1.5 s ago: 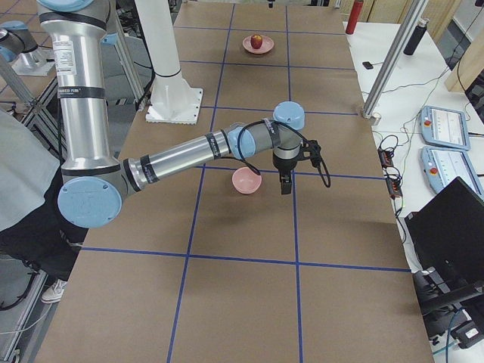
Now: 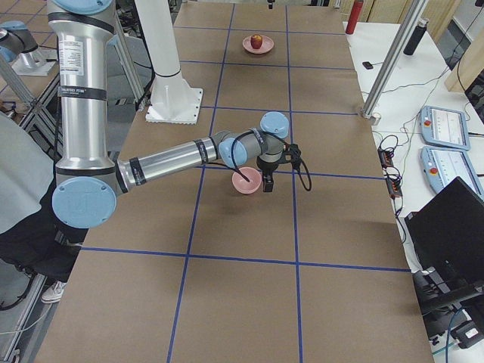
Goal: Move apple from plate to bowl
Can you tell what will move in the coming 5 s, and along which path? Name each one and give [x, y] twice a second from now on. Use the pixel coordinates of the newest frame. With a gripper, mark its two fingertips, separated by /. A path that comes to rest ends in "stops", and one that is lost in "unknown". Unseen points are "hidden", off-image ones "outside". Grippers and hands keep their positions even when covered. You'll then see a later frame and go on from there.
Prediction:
pink bowl: [247, 181] [247, 181] [247, 181] [247, 181] [248, 179] [269, 149] [289, 120] [292, 110] [290, 104] stops
right gripper: [268, 192]/[268, 185] [260, 196]/[261, 188] [253, 199]/[253, 191] [248, 200]/[249, 192] [248, 197]/[249, 189] [267, 164]/[268, 158] [286, 131]/[288, 126] [288, 120]/[289, 115] [285, 113]/[287, 109] [283, 109]/[285, 105] [282, 111]/[284, 106]

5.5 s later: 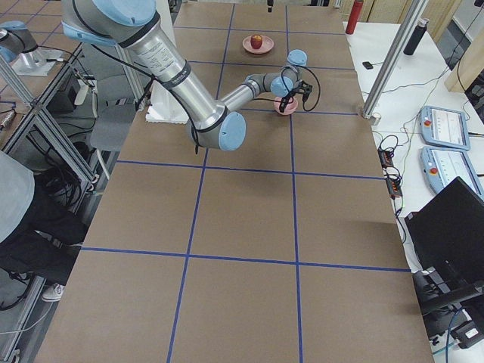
red apple: [256, 42] [256, 42] [256, 42] [257, 42] [260, 44] [262, 45] [266, 49] [280, 71] [290, 89] [289, 97] [286, 102]
left gripper: [270, 12]/[270, 9] [265, 23]/[265, 19] [261, 34]/[261, 30] [258, 43]/[258, 38] [260, 45]/[260, 40] [262, 47]/[262, 42] [266, 50]/[266, 45] [282, 73]/[281, 67] [292, 91]/[290, 85] [291, 99]/[290, 93] [289, 103]/[287, 97]
right gripper: [281, 113]/[284, 107] [282, 133]/[284, 127] [283, 154]/[284, 147] [284, 170]/[284, 163] [284, 171]/[285, 164] [284, 171]/[285, 164] stops

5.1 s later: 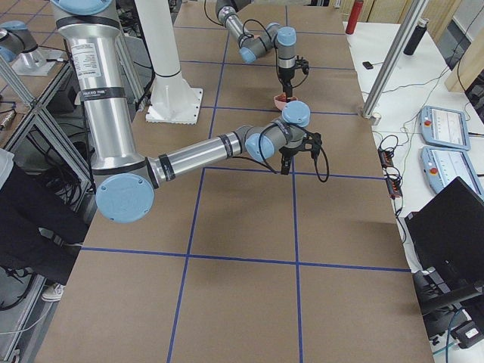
left gripper: [289, 104]/[287, 98] [282, 82]/[281, 76] [276, 56]/[276, 51] [272, 22]/[272, 18] [271, 18]/[271, 14] stops
right gripper: [285, 175]/[285, 168] [285, 176]/[285, 170] [285, 182]/[286, 175] [289, 197]/[289, 190] [290, 198]/[290, 190] [292, 196]/[292, 189] [291, 199]/[291, 192] [291, 199]/[291, 192] [290, 199]/[290, 191] [292, 197]/[294, 191] [295, 196]/[298, 191]

